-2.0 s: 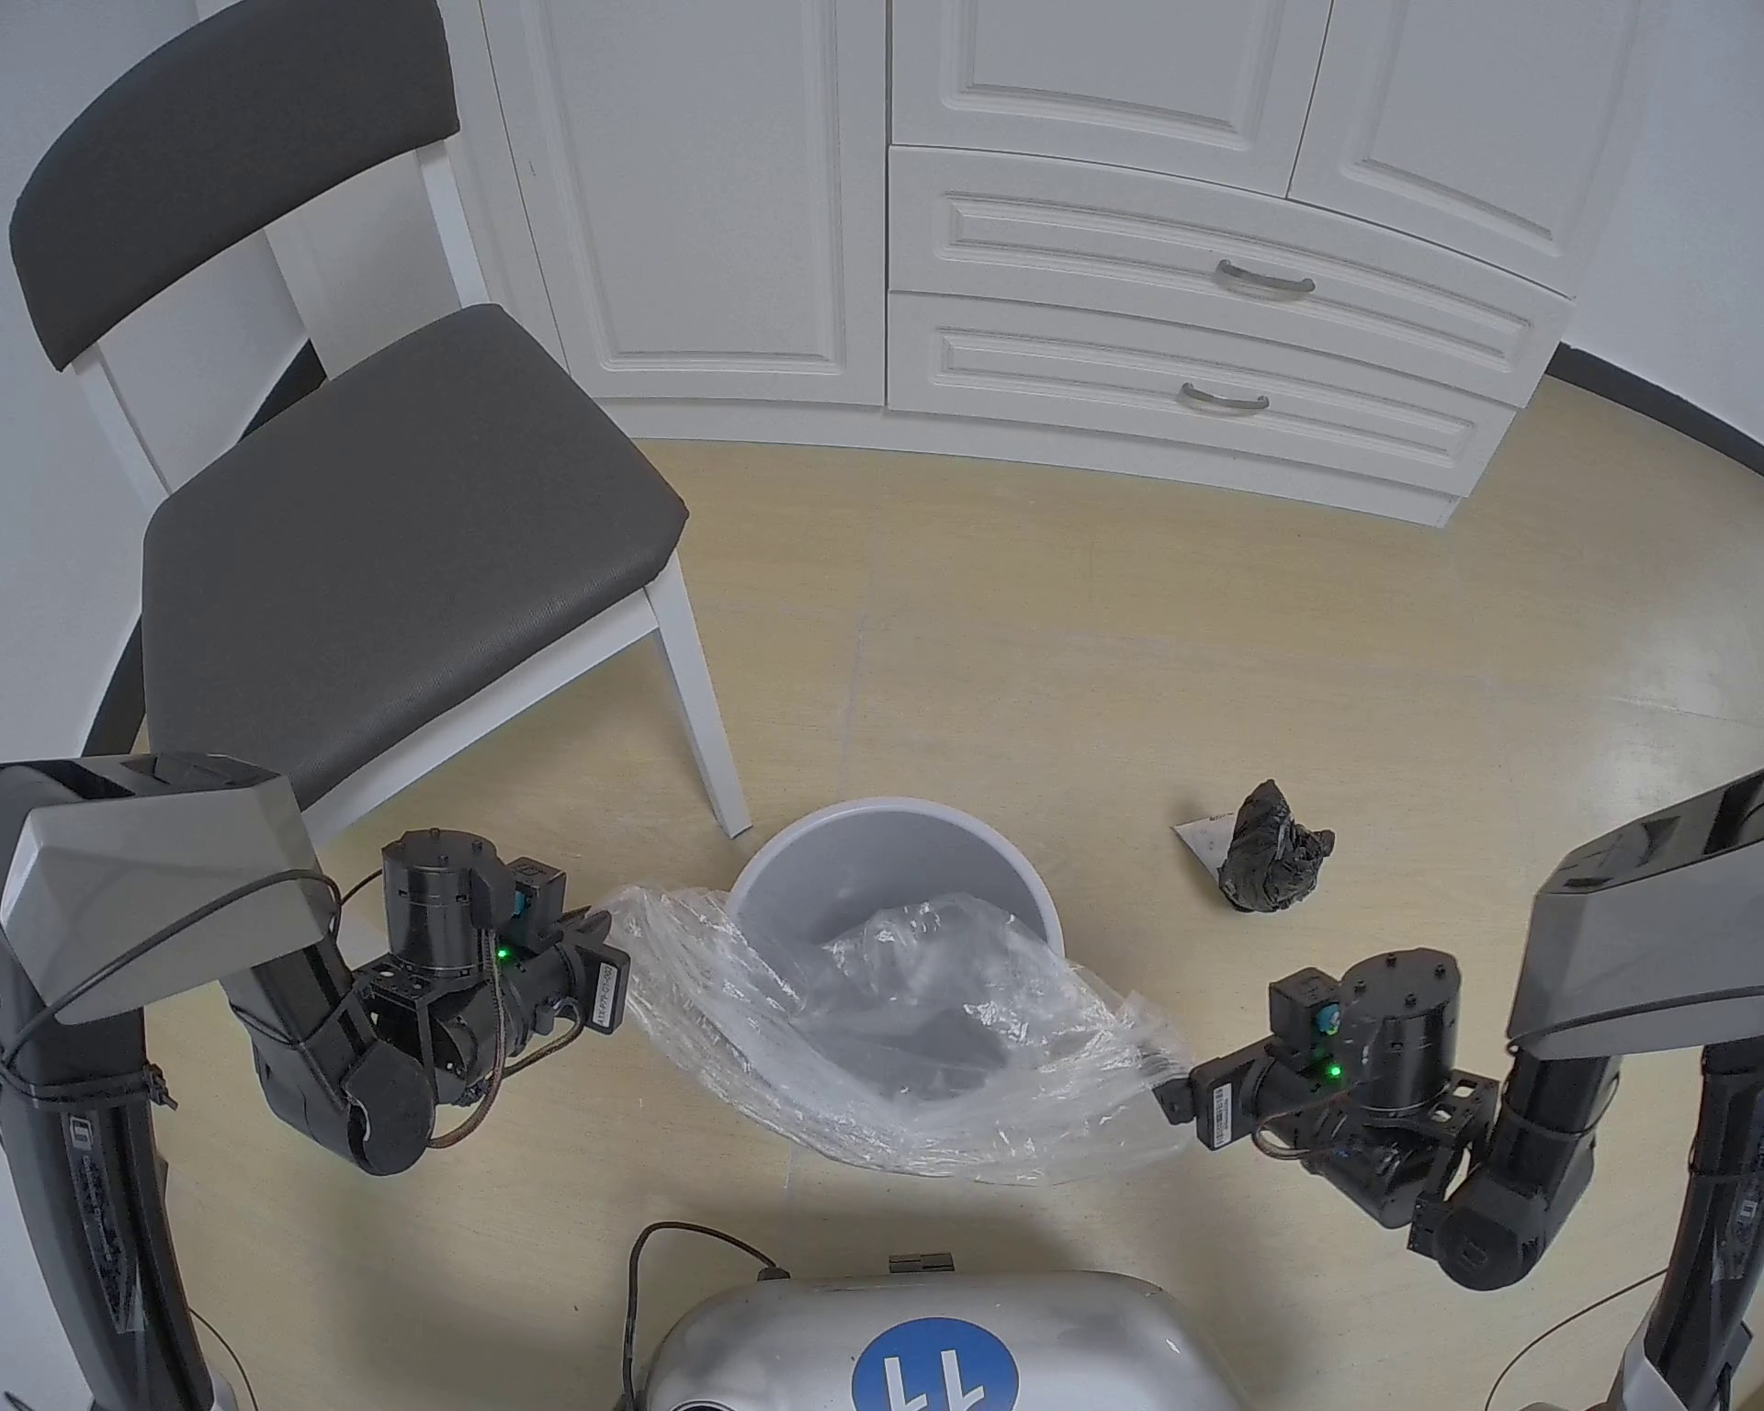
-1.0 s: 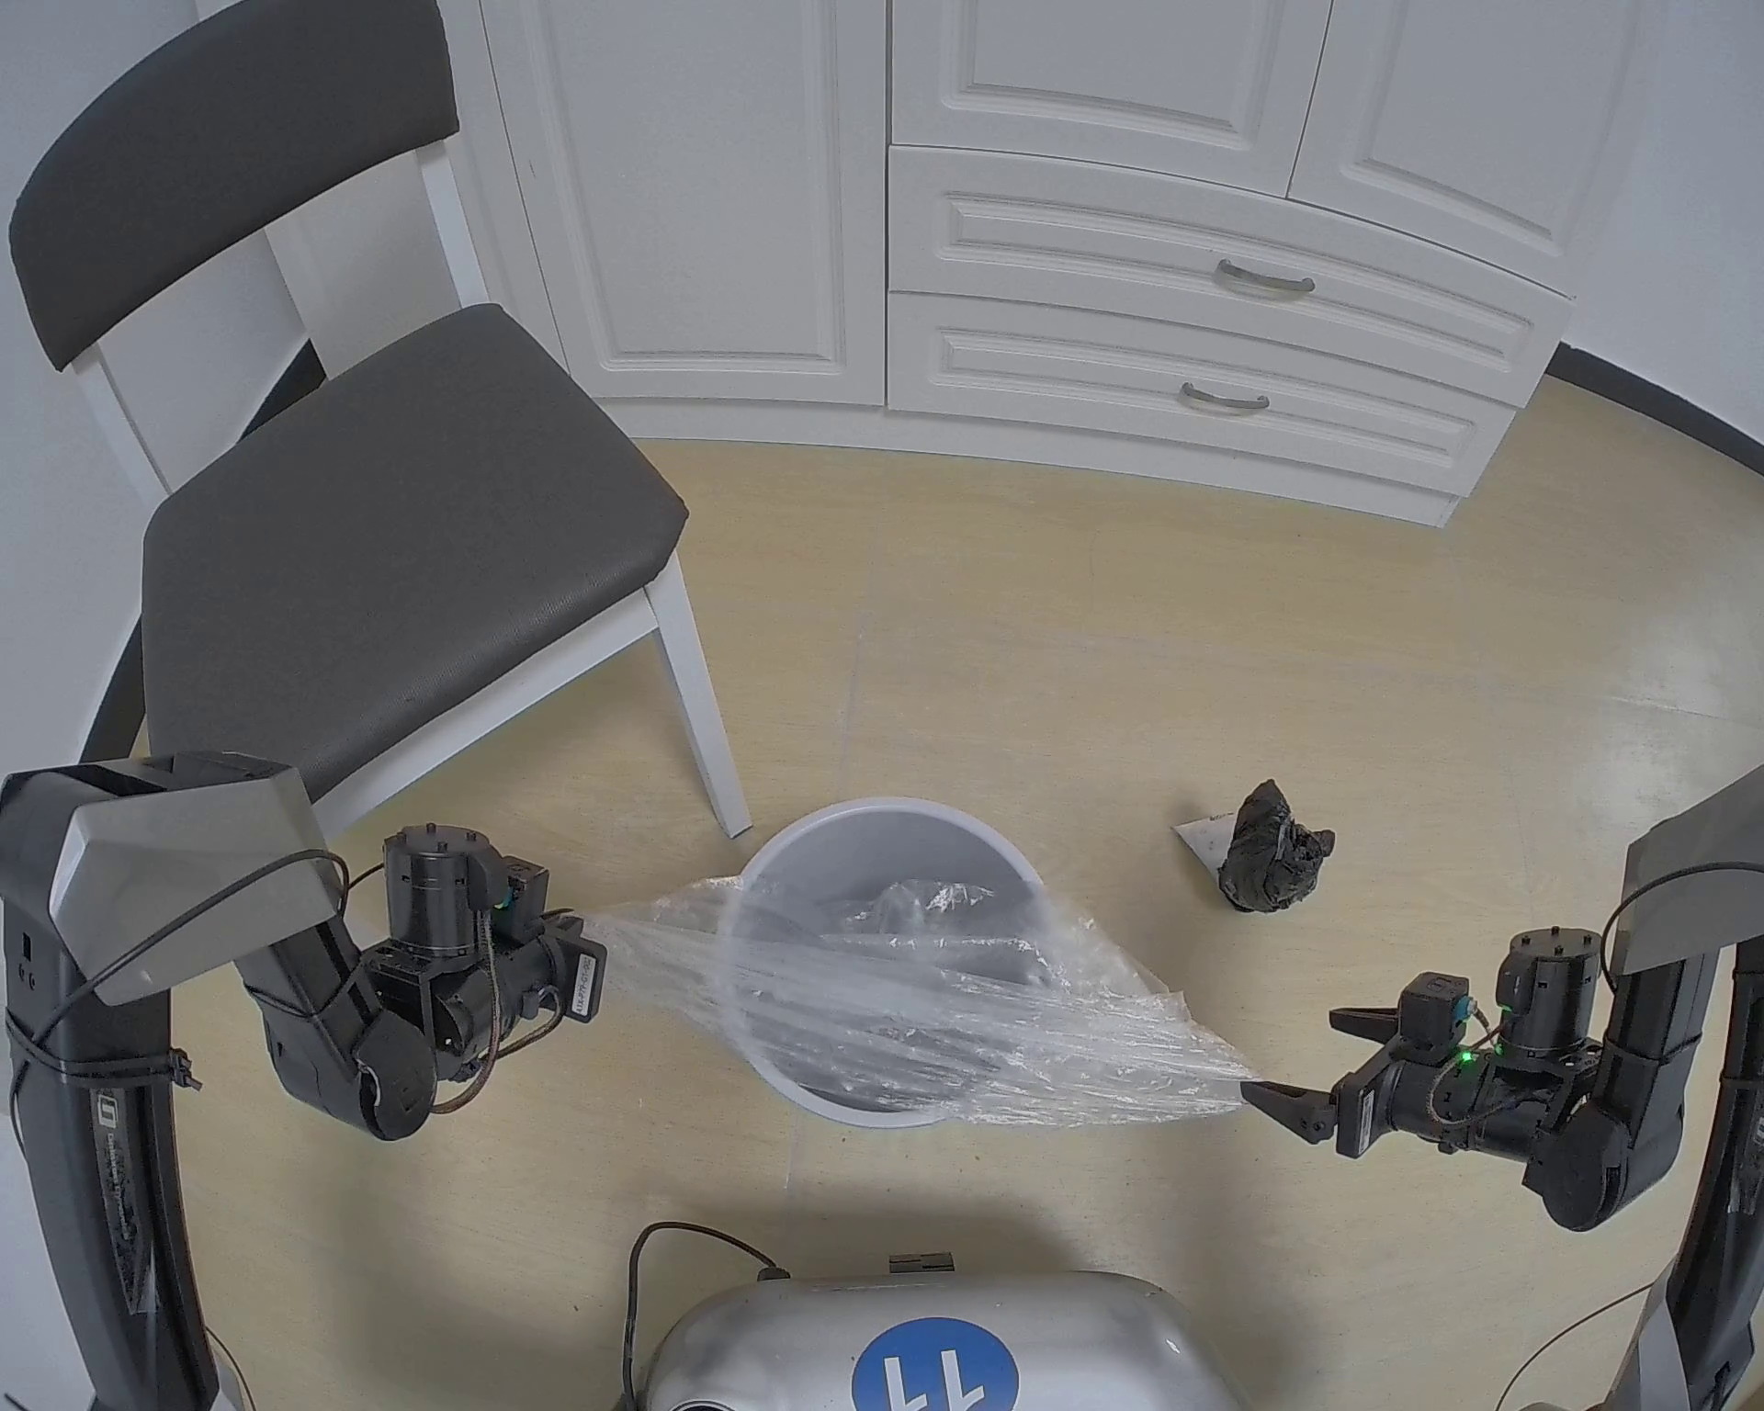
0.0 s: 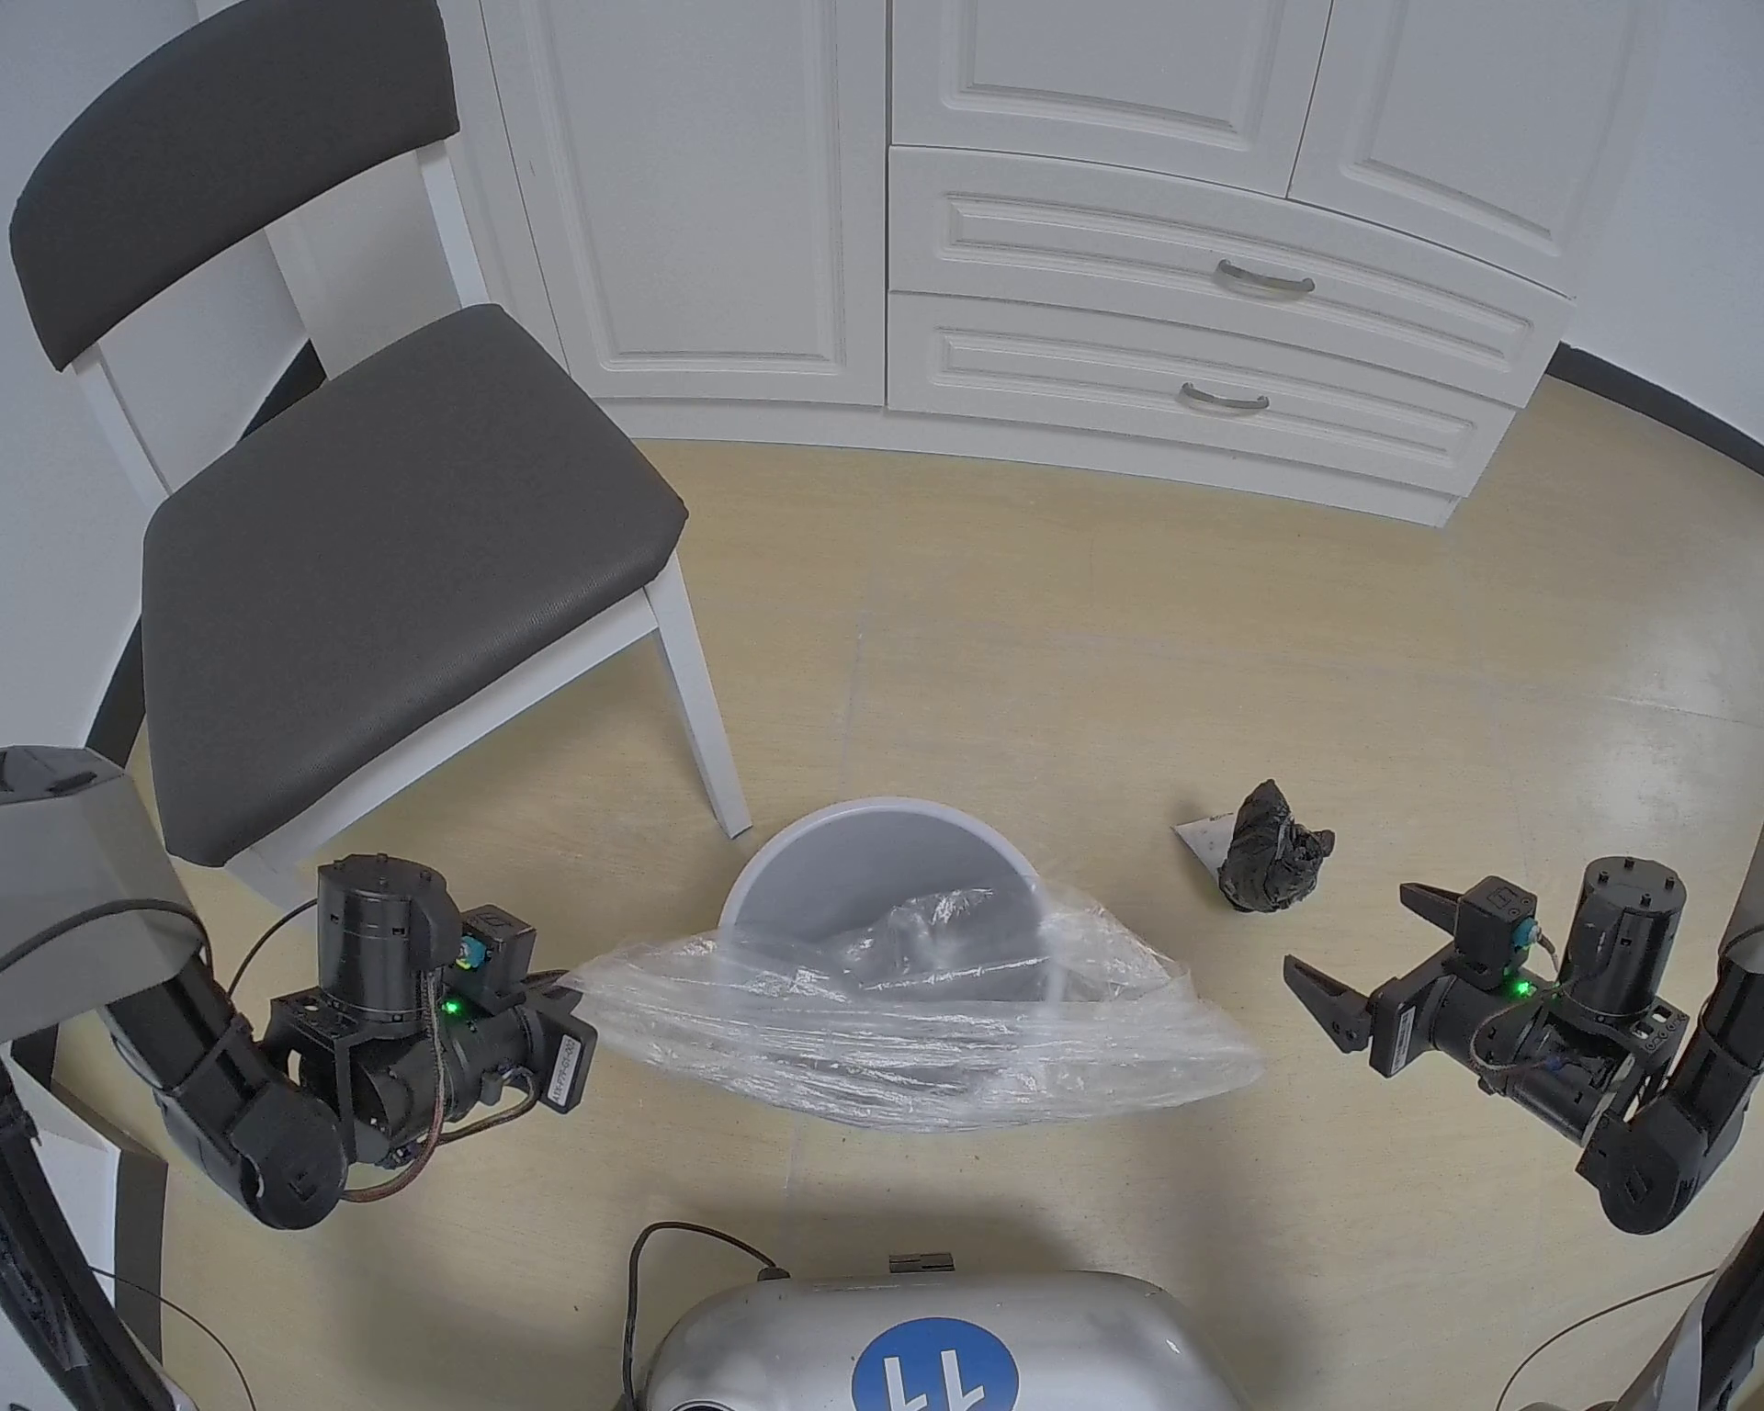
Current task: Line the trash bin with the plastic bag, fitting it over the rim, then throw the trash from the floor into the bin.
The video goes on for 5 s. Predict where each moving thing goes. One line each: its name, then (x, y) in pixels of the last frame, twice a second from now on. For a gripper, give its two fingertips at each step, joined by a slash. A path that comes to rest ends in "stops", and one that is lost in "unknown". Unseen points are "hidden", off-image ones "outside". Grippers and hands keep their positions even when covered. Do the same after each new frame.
clear plastic bag: (921, 1014) (910, 1017) (913, 1020) (913, 1022) (905, 1025) (899, 1029) (899, 1030) (897, 1029) (892, 1020) (889, 987) (888, 948)
robot's left gripper: (568, 983)/(575, 987) (576, 1029)/(583, 1034) (600, 1047)/(608, 1051) (572, 1025)/(578, 1028) (541, 945)/(580, 959) (467, 970)/(568, 1048) (433, 952)/(533, 1031) (416, 922)/(519, 1002) (411, 914)/(514, 994) (408, 901)/(512, 979) (412, 870)/(519, 943)
robot's right gripper: (1295, 968)/(1404, 898) (1270, 972)/(1387, 896) (1235, 994)/(1359, 917) (1128, 1001)/(1260, 915) (1033, 1060)/(1154, 920) (941, 1092)/(1047, 948) (903, 1091)/(992, 958) (886, 1039)/(977, 921) (908, 957)/(937, 923) (904, 830)/(910, 824) (889, 724)/(895, 720)

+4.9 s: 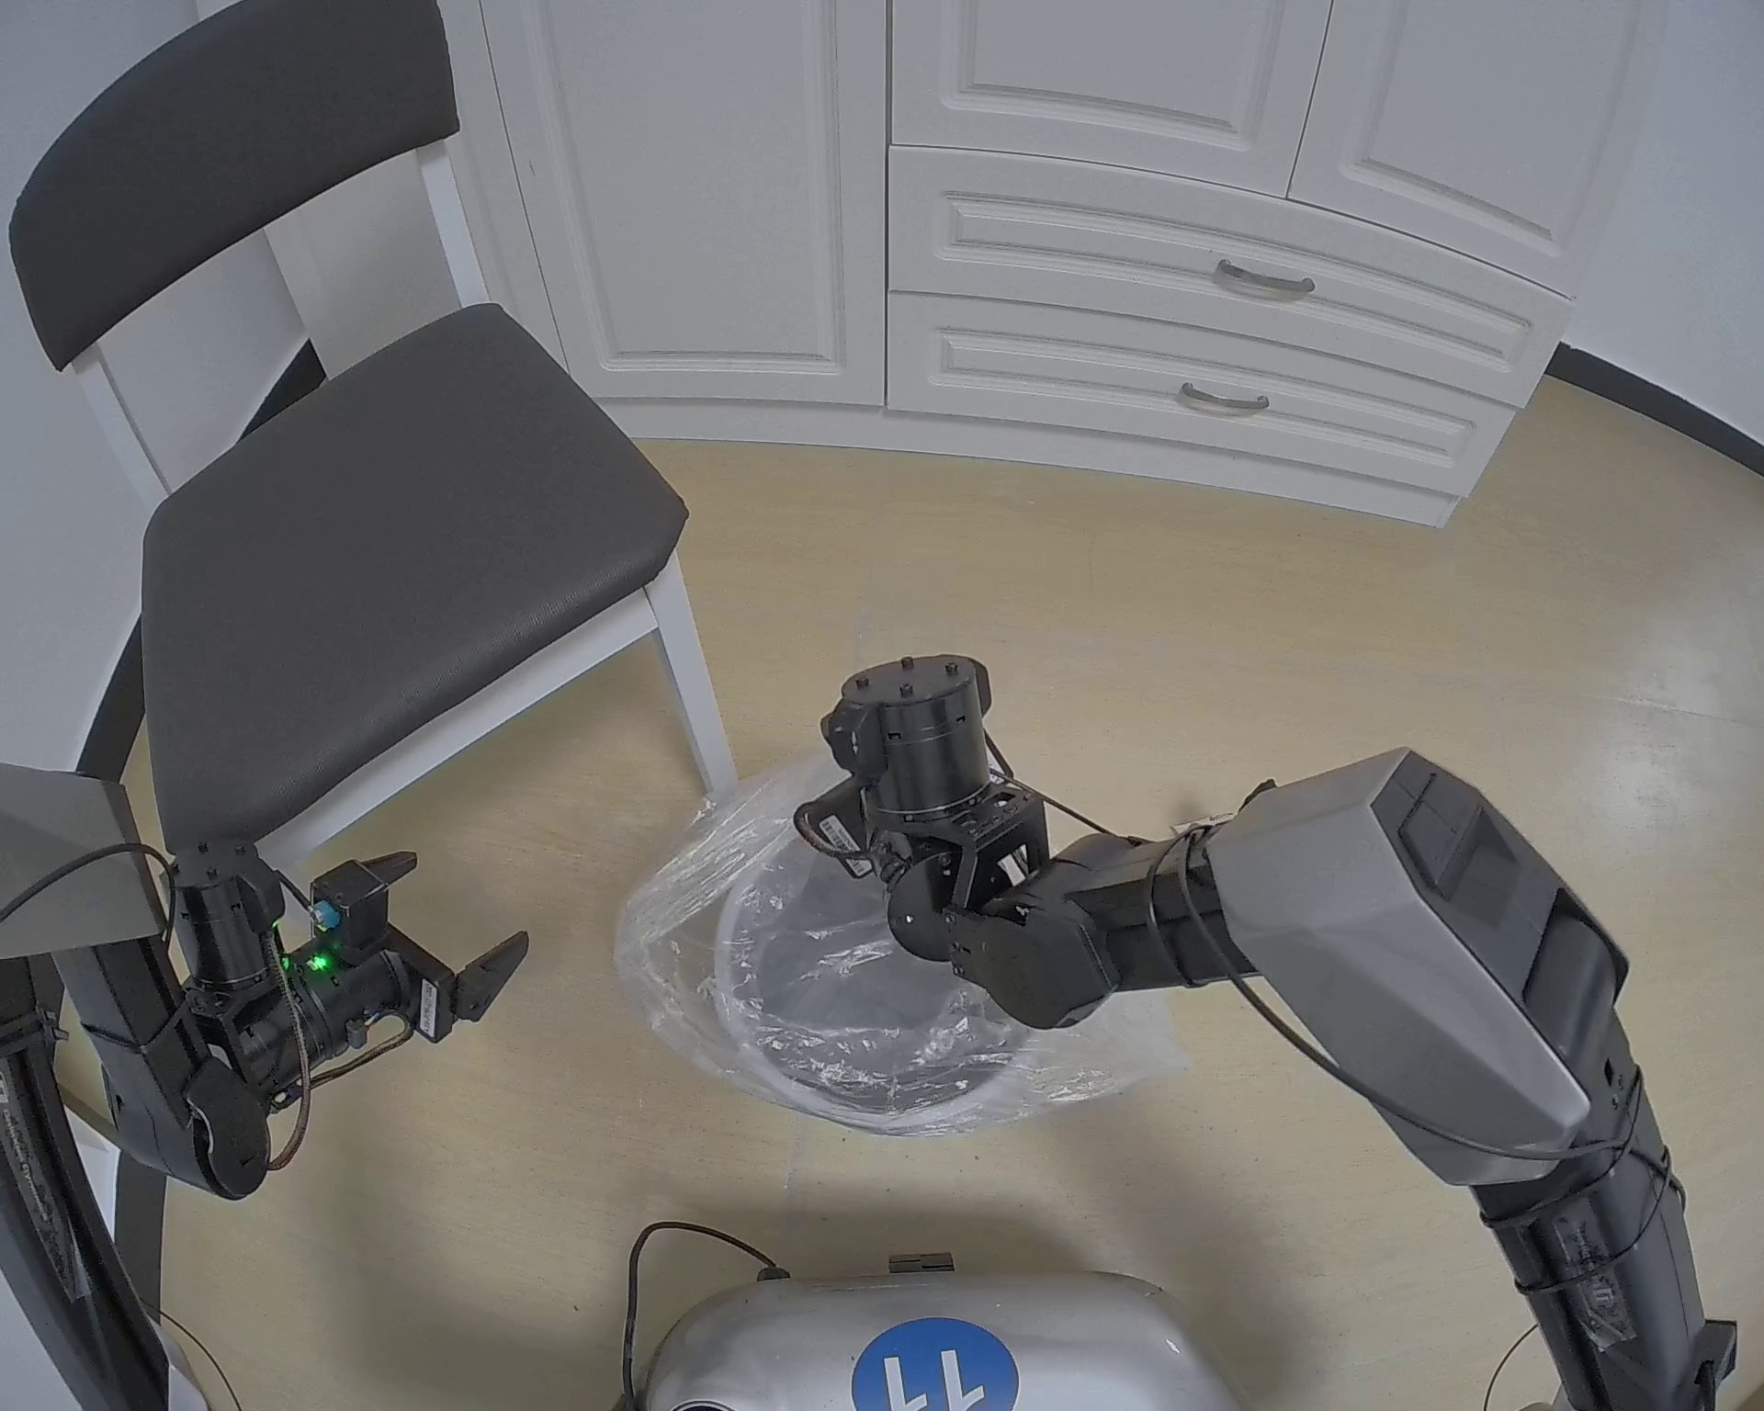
robot's left gripper: (409, 865)/(516, 938) (423, 885)/(529, 959) (428, 889)/(534, 962) (440, 896)/(546, 971) (518, 899)/(641, 947) (582, 917)/(716, 945) (553, 894)/(680, 903) (530, 842)/(655, 828) (523, 832)/(646, 814) (588, 859)/(734, 859) (576, 938)/(714, 951)
robot's right gripper: (889, 741)/(895, 737) (925, 711)/(932, 708) (870, 699)/(962, 659) (870, 805)/(990, 720) (973, 909)/(1126, 845) (987, 935)/(1134, 921) (1011, 845)/(1146, 857) (1014, 764)/(1139, 794) (1021, 748)/(1135, 788) (962, 775)/(1093, 807) (952, 765)/(1087, 796)

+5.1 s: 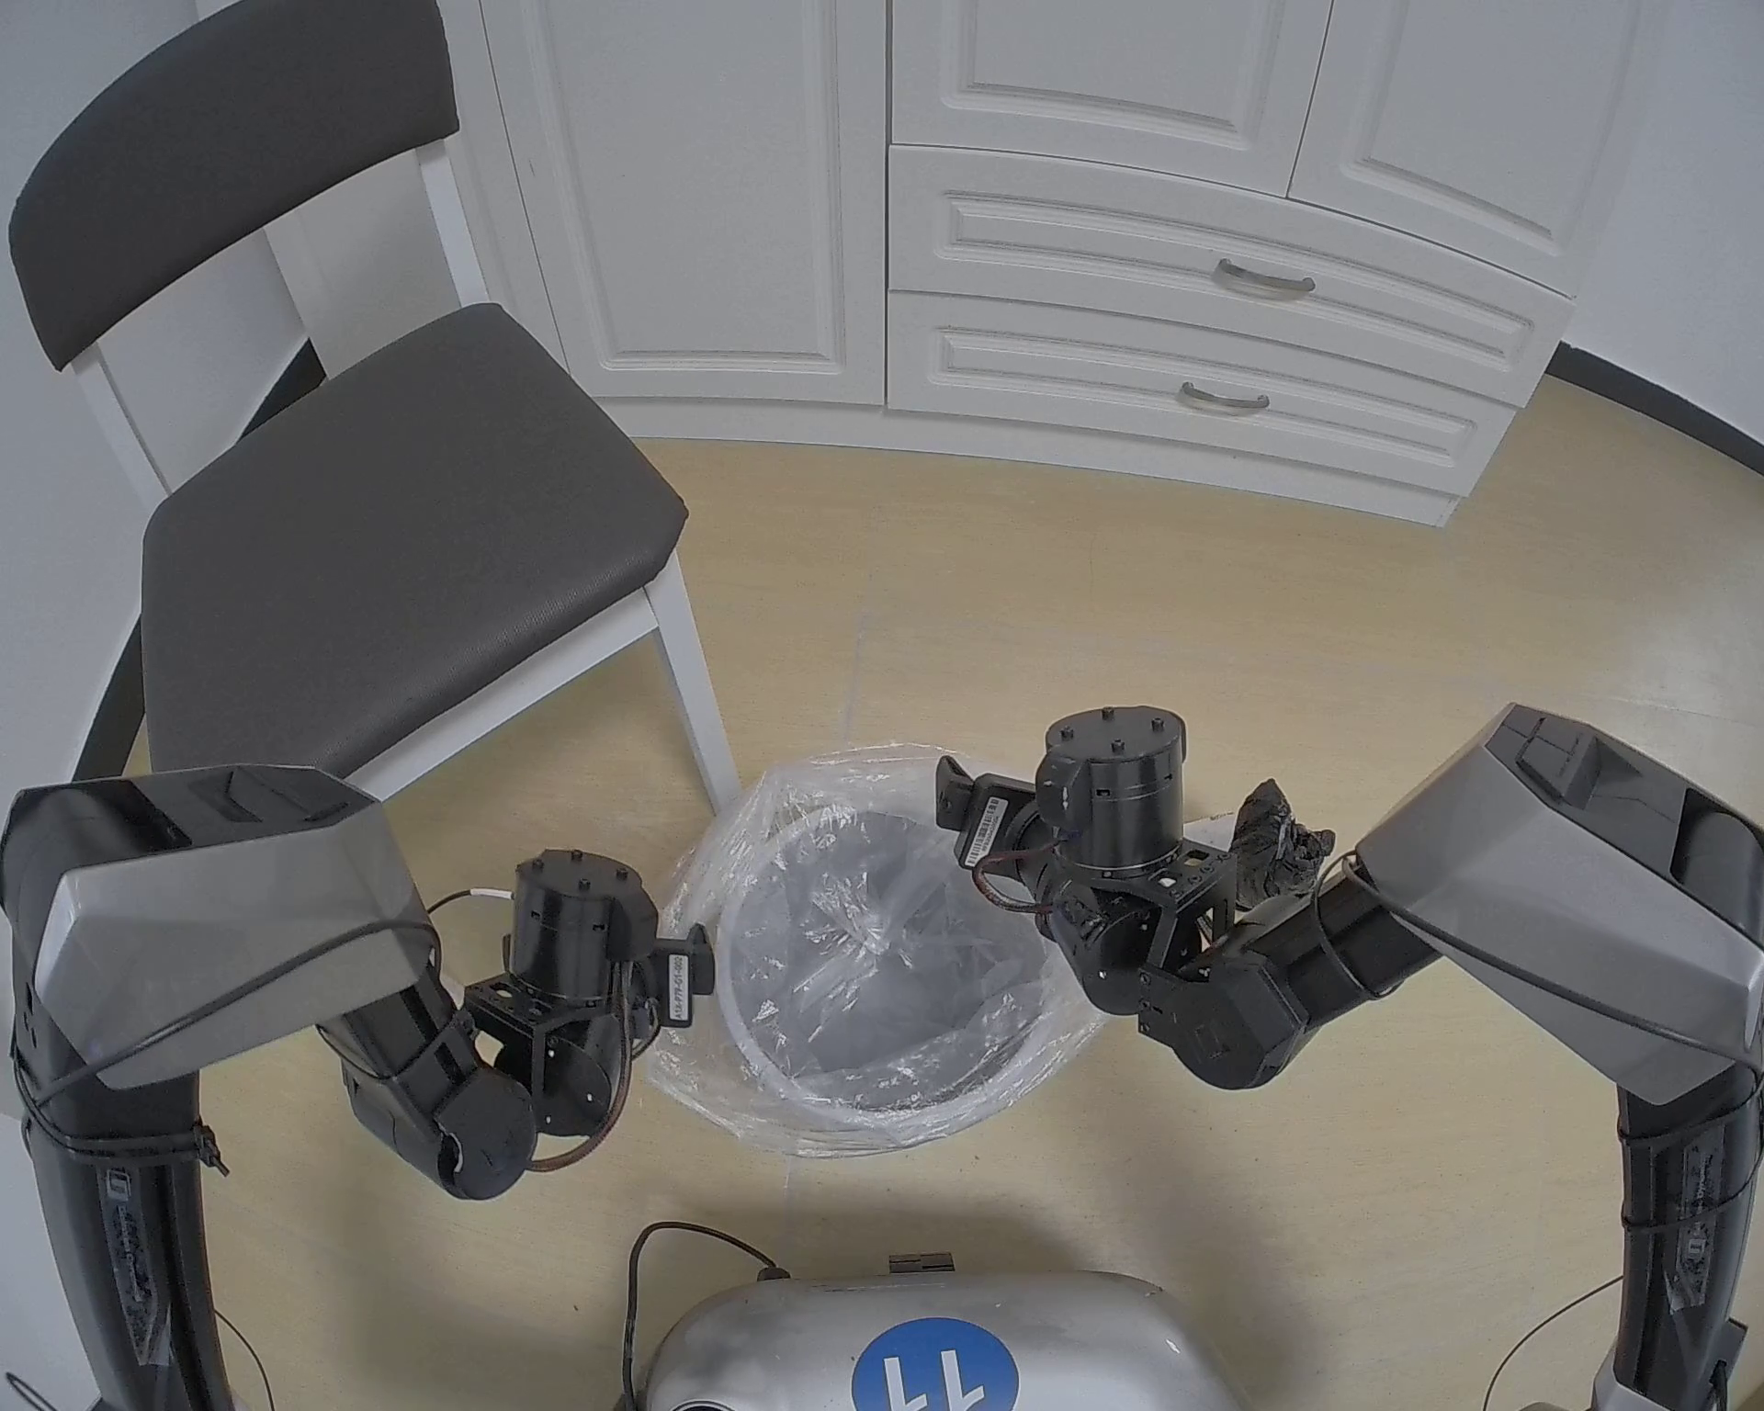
robot's left gripper: (555, 925)/(691, 934) (534, 877)/(666, 871) (566, 859)/(693, 836) (567, 861)/(693, 837) (563, 857)/(690, 832) (564, 854)/(691, 828) (574, 838)/(697, 810) (578, 837)/(695, 808) (560, 883)/(674, 860) (551, 873)/(675, 857) (537, 923)/(663, 918)
robot's right gripper: (953, 764)/(1088, 795) (973, 750)/(1102, 785) (1012, 719)/(1127, 761) (1017, 774)/(1153, 786) (1048, 876)/(1179, 858) (1043, 792)/(1172, 799) (1049, 792)/(1174, 800) (1066, 792)/(1180, 812) (1071, 820)/(1183, 838) (1097, 842)/(1223, 832) (1129, 928)/(1251, 901)

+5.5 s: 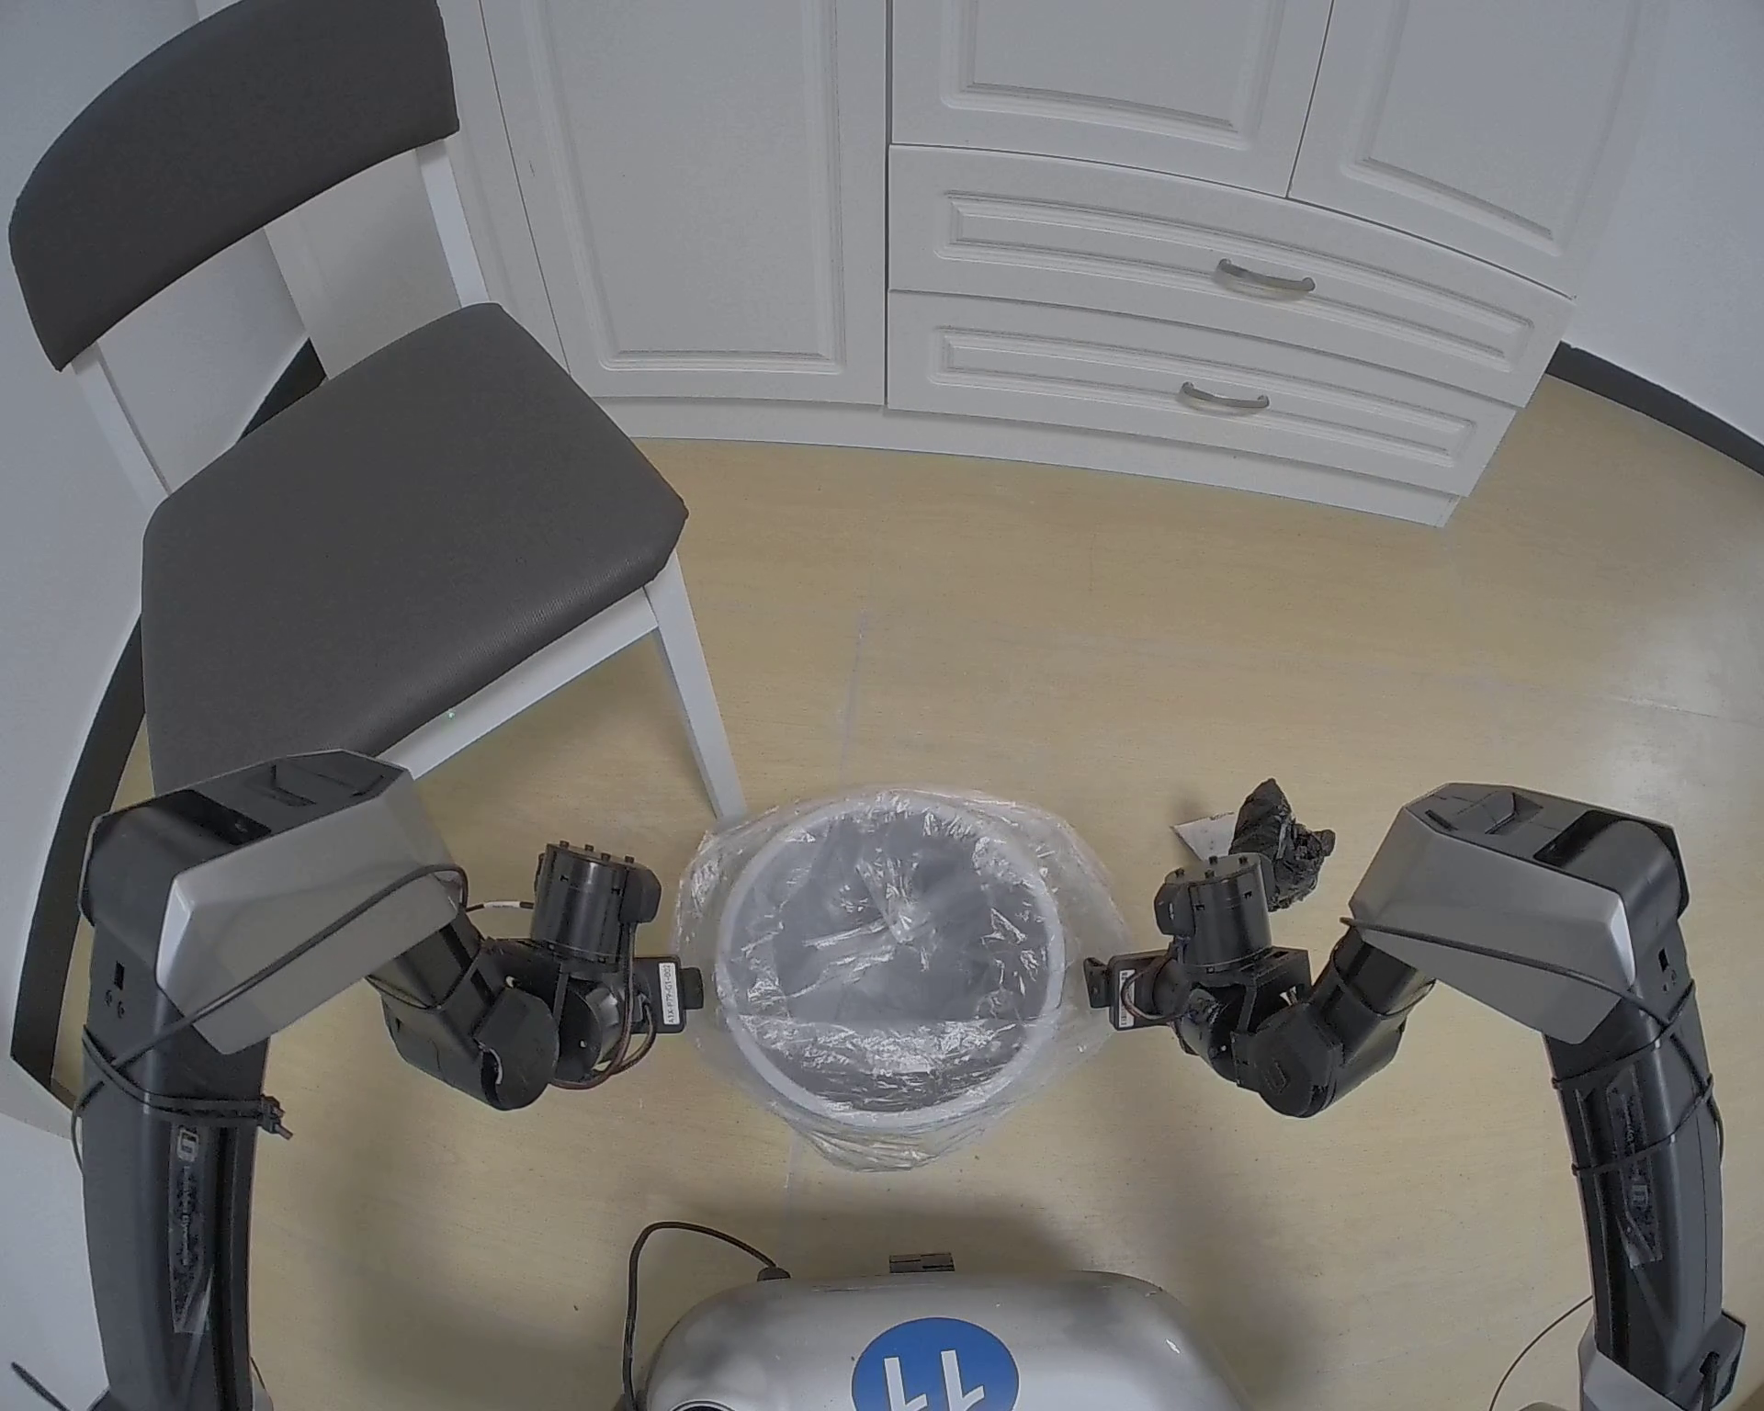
robot's left gripper: (566, 979)/(684, 976) (579, 1004)/(693, 999) (563, 1014)/(677, 1013) (562, 1015)/(679, 1018) (499, 969)/(624, 990) (448, 853)/(584, 870) (412, 780)/(551, 807) (389, 753)/(529, 782) (396, 758)/(537, 788) (405, 771)/(547, 805) (407, 769)/(549, 802)
robot's right gripper: (1097, 963)/(1210, 948) (1094, 987)/(1204, 972) (1136, 987)/(1248, 969) (1129, 997)/(1249, 965) (1163, 917)/(1294, 867) (1005, 866)/(1151, 802) (917, 987)/(1043, 912) (899, 1006)/(1015, 927) (910, 1093)/(1020, 990) (899, 1119)/(1010, 1009) (823, 994)/(944, 913)

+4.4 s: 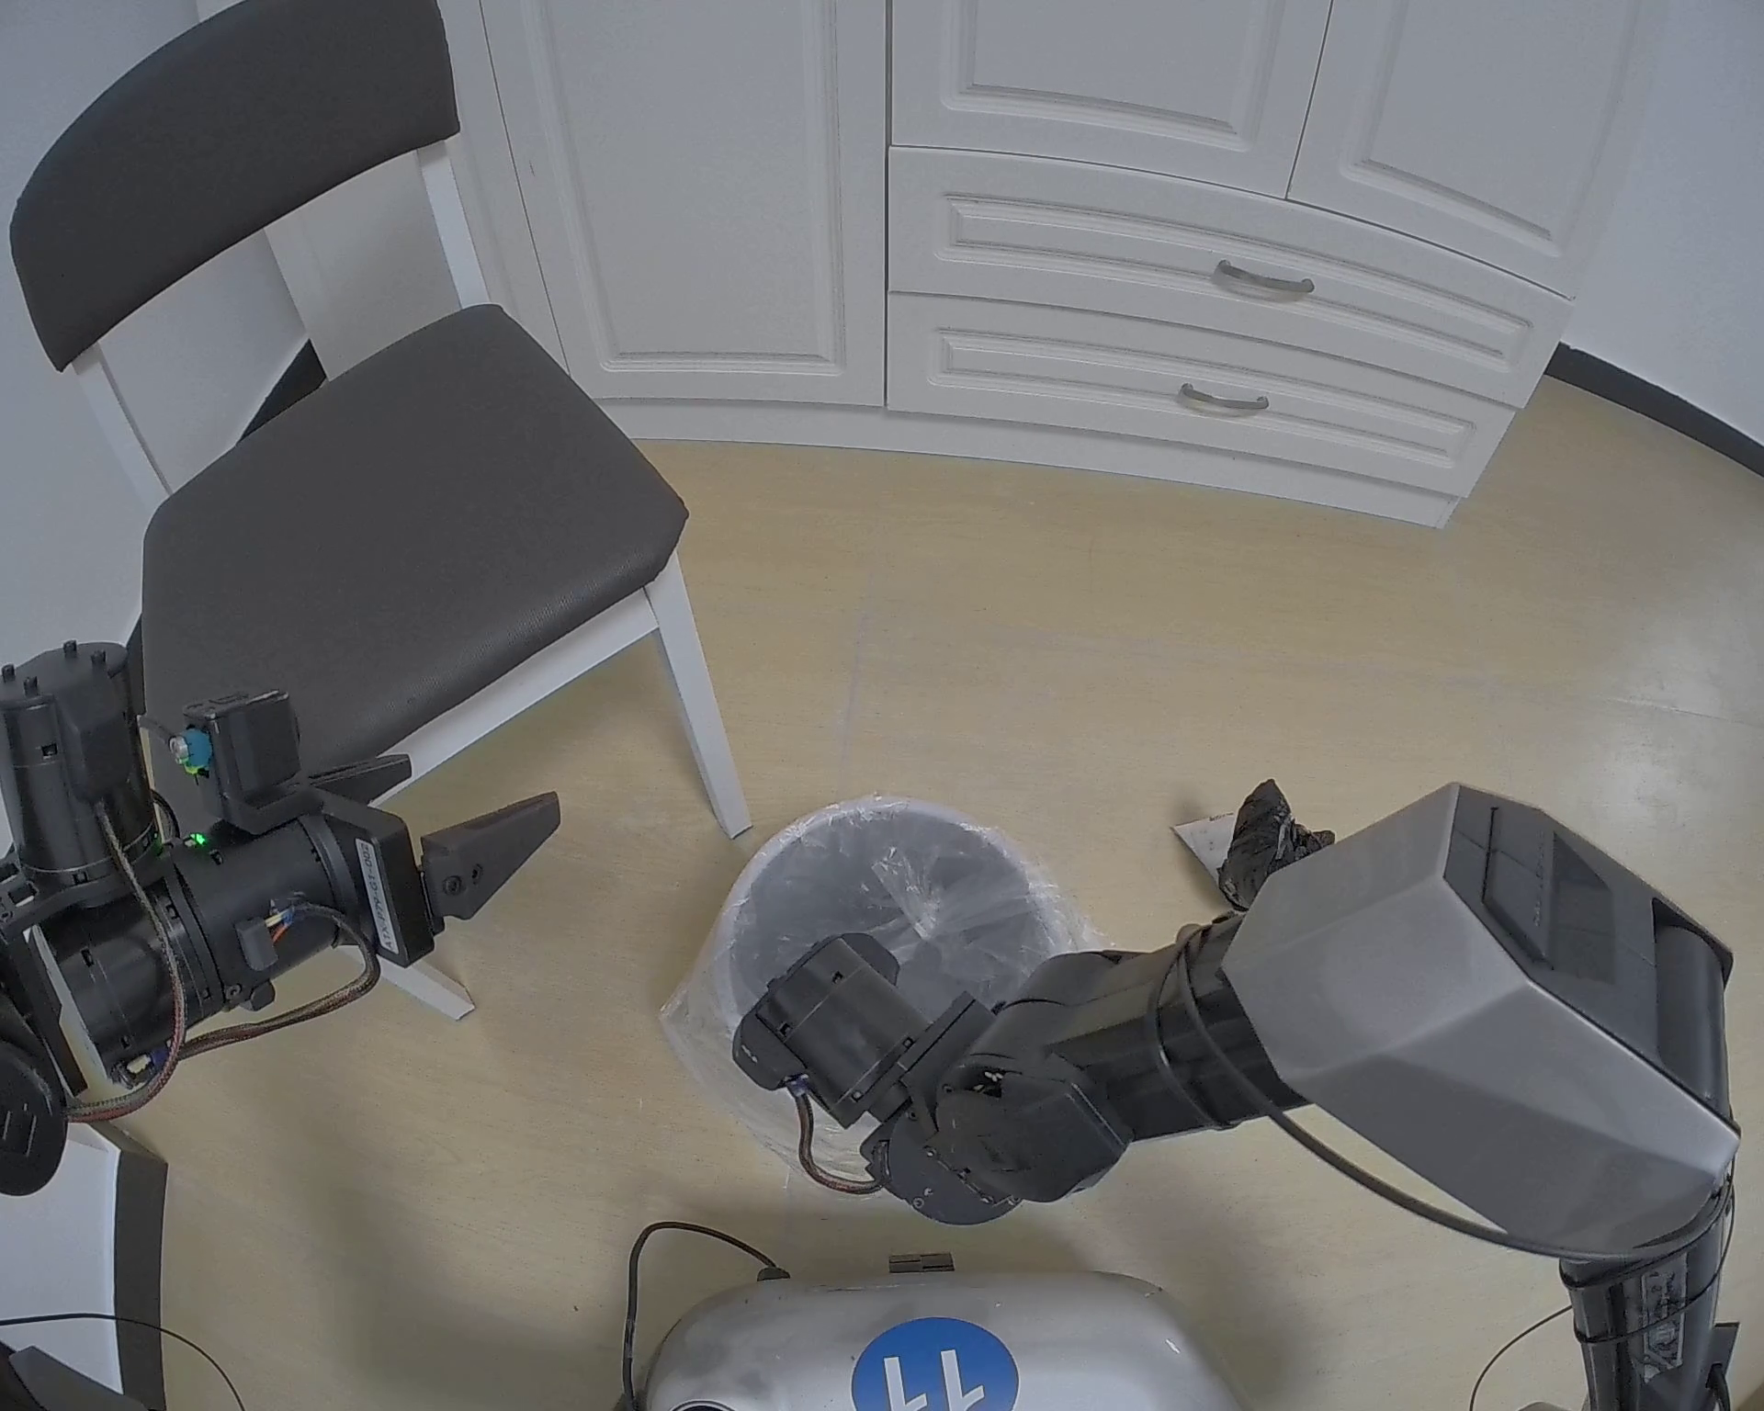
robot's right gripper: (916, 1138)/(1023, 1026) (818, 988)/(944, 902) (862, 1013)/(974, 944) (895, 1070)/(1004, 991) (883, 1074)/(1000, 990) (872, 1103)/(994, 1009) (885, 1131)/(1004, 1035) (873, 1130)/(989, 1043) (860, 1121)/(973, 1047) (843, 1095)/(953, 1026) (840, 1088)/(955, 1011)

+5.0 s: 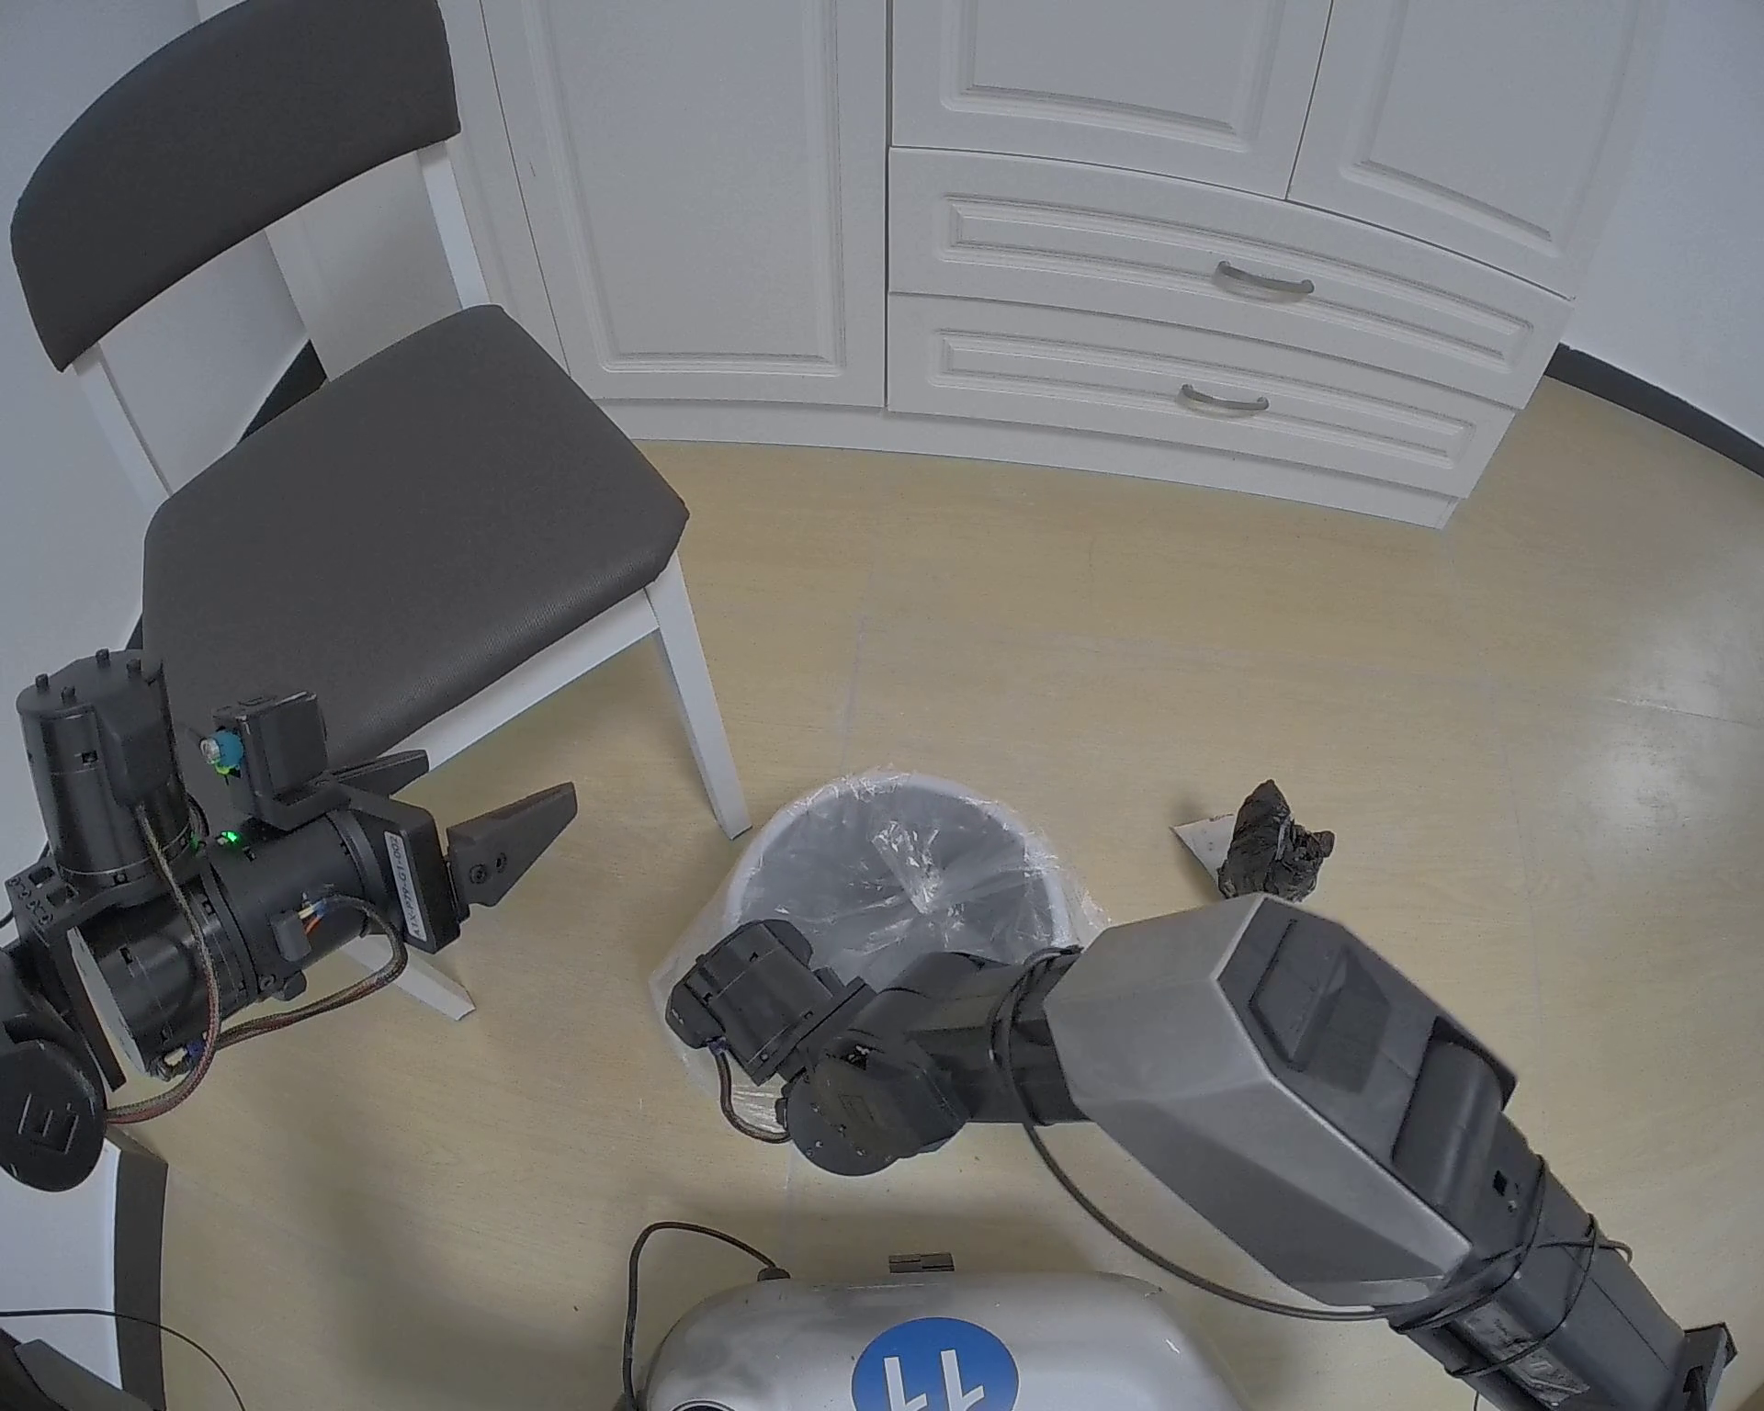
robot's left gripper: (422, 765)/(564, 796) (423, 773)/(565, 807) (456, 821)/(603, 870) (523, 914)/(678, 973) (550, 992)/(687, 1029) (556, 1036)/(672, 1066) (570, 919)/(675, 938) (580, 912)/(679, 928) (526, 948)/(632, 968) (546, 879)/(659, 903) (605, 884)/(710, 903)
robot's right gripper: (840, 1088)/(955, 1011) (866, 1088)/(1004, 996) (966, 1035)/(1134, 987) (1072, 862)/(1227, 860) (1245, 712)/(1384, 729) (1341, 635)/(1469, 667) (1355, 632)/(1479, 665) stops

